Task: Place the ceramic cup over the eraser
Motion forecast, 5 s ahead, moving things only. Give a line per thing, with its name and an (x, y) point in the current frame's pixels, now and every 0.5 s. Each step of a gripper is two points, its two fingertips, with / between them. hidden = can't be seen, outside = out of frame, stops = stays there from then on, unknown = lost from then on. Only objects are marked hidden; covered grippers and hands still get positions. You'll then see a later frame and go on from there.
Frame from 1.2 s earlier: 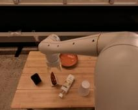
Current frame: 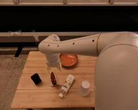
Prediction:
white cup: (84, 88) (84, 88) (84, 88) (84, 88) (84, 88) (84, 88) (84, 88) (84, 88) (84, 88) (85, 86) (80, 81)
robot's right gripper: (48, 72)/(61, 71) (48, 72)/(61, 71) (48, 72)/(61, 71) (55, 74)/(69, 74) (67, 79)/(82, 80) (77, 82)/(91, 85) (78, 83)/(92, 88) (77, 84)/(90, 87) (78, 86)/(90, 89) (83, 87)/(87, 88) (81, 79)/(82, 80)

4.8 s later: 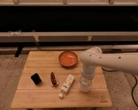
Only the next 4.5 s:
white cup: (85, 85) (72, 75) (56, 68) (39, 68) (33, 72) (34, 75) (36, 77) (39, 80) (39, 81) (39, 82)
robot's right gripper: (85, 83)/(86, 83) (72, 74)/(73, 75) (55, 68)/(56, 68) (38, 65)/(40, 65) (30, 71)/(31, 70) (33, 74)/(34, 73) (34, 75)/(37, 73) (32, 81)/(43, 74) (31, 81)/(45, 72) (29, 79)/(44, 69)

